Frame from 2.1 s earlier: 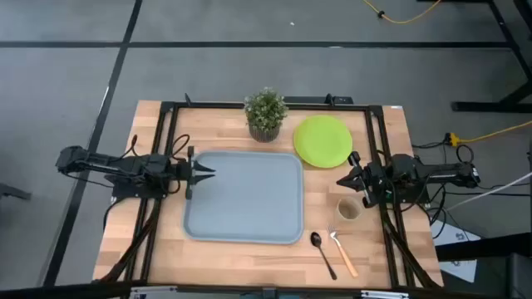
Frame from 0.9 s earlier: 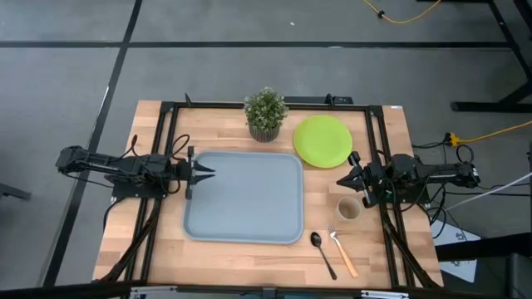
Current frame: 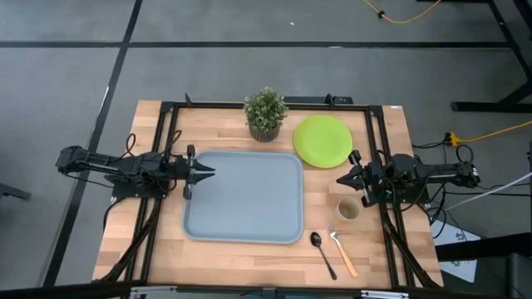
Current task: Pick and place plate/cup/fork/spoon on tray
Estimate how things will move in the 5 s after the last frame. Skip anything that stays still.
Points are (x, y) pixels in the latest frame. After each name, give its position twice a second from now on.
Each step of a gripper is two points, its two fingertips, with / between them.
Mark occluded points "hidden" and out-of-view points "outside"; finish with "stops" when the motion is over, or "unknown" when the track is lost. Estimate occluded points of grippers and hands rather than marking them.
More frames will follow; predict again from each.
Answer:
left gripper: (216, 170)/(215, 174) (216, 168)/(215, 172) (215, 165)/(214, 169) (215, 165)/(214, 169) (215, 165)/(214, 169) (215, 161)/(214, 165) stops
right gripper: (336, 180)/(337, 182) (371, 180)/(372, 183) (353, 177)/(354, 179) (347, 202)/(348, 203) (348, 206)/(350, 208) (341, 194)/(342, 196) (341, 192)/(343, 197) (343, 191)/(346, 199) (346, 191)/(348, 201) (342, 199)/(345, 211) (343, 199)/(347, 210)

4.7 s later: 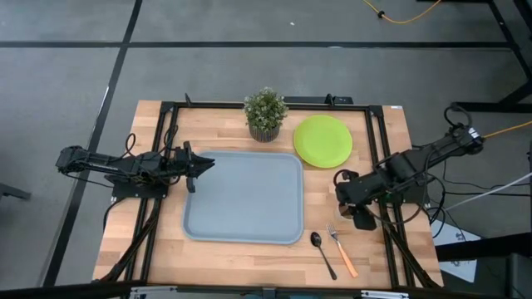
beige cup: (348, 208) (348, 208) (348, 208) (348, 208) (348, 208) (342, 204) (303, 167) (291, 160) (288, 163) (289, 166) (289, 169)
right gripper: (340, 202)/(343, 214) (346, 197)/(350, 208) (346, 197)/(350, 208) (346, 198)/(350, 208) (346, 199)/(348, 205) (340, 195)/(341, 199) (307, 156)/(307, 160) (296, 150)/(296, 154) (291, 154)/(292, 158) (290, 157)/(292, 161) (292, 160)/(294, 165)

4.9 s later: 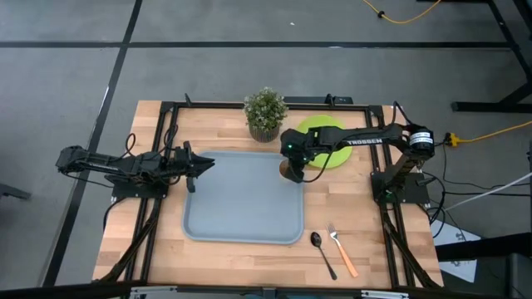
right gripper: (290, 159)/(292, 164) (299, 161)/(301, 169) (308, 162)/(310, 173) (316, 162)/(318, 175) (323, 162)/(324, 174) (329, 161)/(328, 173) (329, 160)/(328, 173) (330, 160)/(329, 171) (331, 159)/(330, 168) (331, 159)/(331, 165) (330, 159)/(330, 163)

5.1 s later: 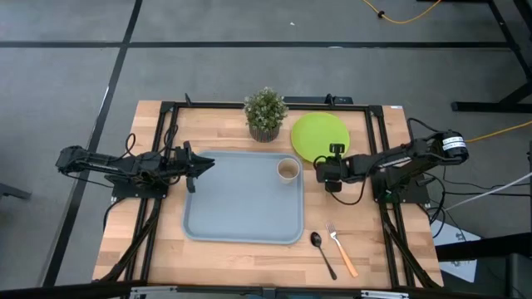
green plate: (320, 138) (320, 135) (322, 134) (326, 132) (323, 127) (291, 131) (251, 160) (233, 201) (231, 212) (235, 201) (237, 195)
right gripper: (330, 159)/(330, 163) (329, 156)/(329, 160) (327, 155)/(327, 159) (326, 153)/(325, 157) (324, 150)/(323, 154) (303, 158)/(302, 162) (274, 183)/(274, 186) (263, 212)/(263, 215) (259, 221)/(259, 224) (258, 213)/(260, 216) (258, 209)/(260, 213)

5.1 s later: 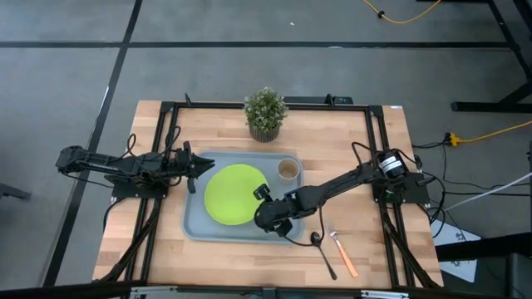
right gripper: (258, 209)/(260, 213) (256, 209)/(262, 215) (262, 208)/(270, 217) (289, 199)/(297, 210) (317, 191)/(323, 203) (325, 192)/(329, 202) (319, 200)/(321, 204) (317, 201)/(318, 203) (320, 206)/(319, 209) (328, 220)/(324, 226) (336, 234)/(329, 242)

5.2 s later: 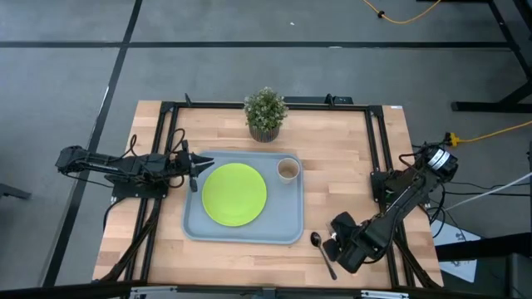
fork with orange handle: (343, 251) hidden (343, 251) (343, 251) (343, 251) (343, 252) hidden (303, 228) (291, 212) stops
right gripper: (339, 239)/(331, 248) (343, 244)/(334, 252) (344, 247)/(335, 253) (344, 248)/(337, 253) (344, 250)/(339, 252) (344, 250)/(340, 252) (335, 246)/(331, 248) (305, 226)/(301, 227) (293, 211)/(288, 212) (293, 208)/(288, 208) (293, 207)/(287, 208)

